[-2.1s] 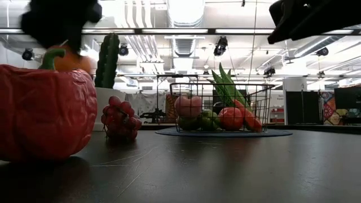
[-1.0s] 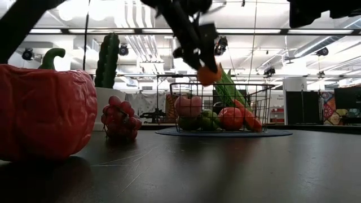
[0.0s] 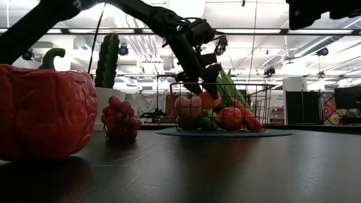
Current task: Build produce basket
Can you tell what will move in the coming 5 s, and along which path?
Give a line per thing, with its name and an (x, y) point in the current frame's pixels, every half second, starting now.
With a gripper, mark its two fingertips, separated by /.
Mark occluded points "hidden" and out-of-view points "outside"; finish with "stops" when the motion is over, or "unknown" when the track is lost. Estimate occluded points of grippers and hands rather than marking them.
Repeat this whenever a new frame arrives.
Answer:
left gripper: (217, 99)/(200, 95) (217, 96)/(200, 94) (215, 98)/(199, 95) (224, 51)/(211, 62) (222, 17)/(208, 40) (205, 15)/(196, 43) (206, 11)/(197, 40) (206, 13)/(197, 42) (205, 18)/(195, 45) (159, 64)/(153, 85) (94, 44)/(73, 39)
right gripper: (290, 27)/(292, 29) (290, 28)/(292, 30) (290, 29)/(293, 31) (282, 16)/(284, 19) (265, 32)/(266, 36) (246, 18)/(247, 21) (245, 27)/(246, 30) (247, 50)/(249, 54) (241, 47)/(243, 51) (230, 47)/(232, 51) (229, 46)/(231, 50)

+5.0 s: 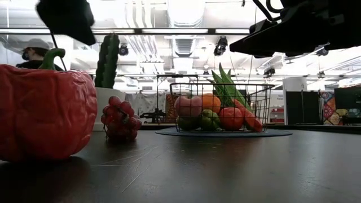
red bell pepper: (42, 113) (42, 113) (43, 113) (49, 113) (76, 103) (126, 85) (162, 75) (174, 72) (179, 69) (201, 64) (206, 72)
left gripper: (94, 44)/(73, 39) (17, 53)/(72, 79) (8, 66)/(65, 86) (25, 85)/(65, 89) (58, 92)/(79, 83) (117, 75)/(122, 69) (155, 67)/(152, 63) (167, 65)/(161, 62) (171, 62)/(165, 59) (168, 41)/(159, 36) outside
right gripper: (229, 46)/(231, 50) (228, 45)/(230, 49) (228, 45)/(230, 49) (228, 43)/(230, 47) (222, 33)/(223, 37) (212, 15)/(214, 19) (205, 16)/(208, 19) (193, 42)/(197, 42) (187, 47)/(191, 46) (205, 47)/(203, 45) (211, 58)/(203, 57)

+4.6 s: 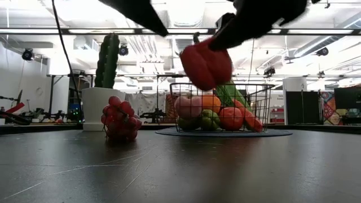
red bell pepper: (206, 63) (206, 74) (205, 84) (204, 95) (204, 104) stops
left gripper: (166, 36)/(158, 30) outside outside outside outside (153, 9)/(147, 24) outside outside outside outside outside
right gripper: (210, 47)/(206, 45) (211, 61)/(203, 59) (212, 74)/(199, 74) (213, 88)/(195, 88) (213, 78)/(197, 76) (216, 58)/(209, 46) (221, 56)/(219, 48) (228, 57)/(229, 57) (230, 59)/(233, 61) (231, 61)/(233, 63) (228, 56)/(231, 59)

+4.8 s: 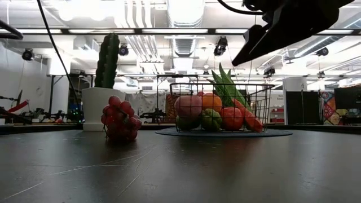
brown potato: hidden hidden hidden (173, 8) (196, 16) (197, 16) (206, 30) (217, 49) (233, 77) (246, 98) (250, 105)
left gripper: outside outside outside (180, 2)/(172, 4) (205, 7)/(195, 12) (206, 6)/(195, 12) (201, 8)/(189, 14) (195, 10)/(183, 16) (194, 13)/(181, 18) (197, 14)/(181, 24) (207, 20)/(183, 38)
right gripper: (232, 63)/(234, 65) (223, 47)/(226, 49) (215, 31)/(217, 34) (207, 16)/(210, 21) (199, 2)/(203, 10) (199, 4)/(203, 10) (204, 13)/(208, 19) (210, 29)/(216, 34) (223, 64)/(232, 64) (226, 77)/(239, 75) (217, 65)/(228, 65)

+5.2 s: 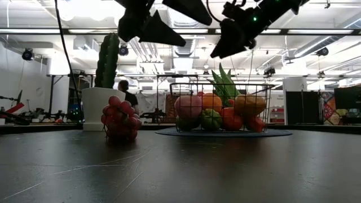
bunch of red grapes: (121, 120) (121, 120) (121, 120) (121, 120) (121, 120) (121, 120) (121, 120) (121, 120) (122, 118) (138, 110) (174, 89)
left gripper: (211, 24)/(185, 45) (211, 28)/(185, 47) (211, 32)/(184, 50) (208, 39)/(183, 52) (204, 45)/(181, 55) (177, 68)/(163, 70) (134, 99)/(136, 92) (114, 112)/(120, 101) (115, 113)/(118, 107) (135, 94)/(134, 89) (169, 72)/(168, 68)
right gripper: (212, 57)/(221, 58) (212, 58)/(220, 60) (213, 59)/(219, 61) (217, 53)/(222, 56) (220, 48)/(224, 51) (230, 39)/(233, 42) (239, 34)/(241, 37) (241, 35)/(243, 37) (241, 36)/(243, 38) (246, 42)/(248, 44) (251, 42)/(253, 45)

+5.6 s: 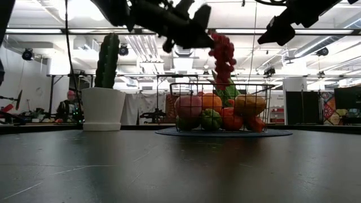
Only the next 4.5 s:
bunch of red grapes: (223, 59) (225, 77) (227, 95) (227, 103) stops
left gripper: (215, 45)/(213, 41) (217, 53)/(215, 47) (220, 61)/(216, 54) (194, 42)/(191, 39) (150, 9)/(148, 14) (118, 24)/(117, 27) (108, 33)/(107, 36) (106, 33)/(105, 36) stops
right gripper: (258, 41)/(259, 43) (258, 41)/(259, 43) (257, 41)/(259, 43) (252, 36)/(254, 39) (244, 30)/(245, 33) (236, 36)/(237, 39) (253, 39)/(254, 41) (275, 25)/(277, 28) (283, 20)/(280, 28) (288, 17)/(278, 32)

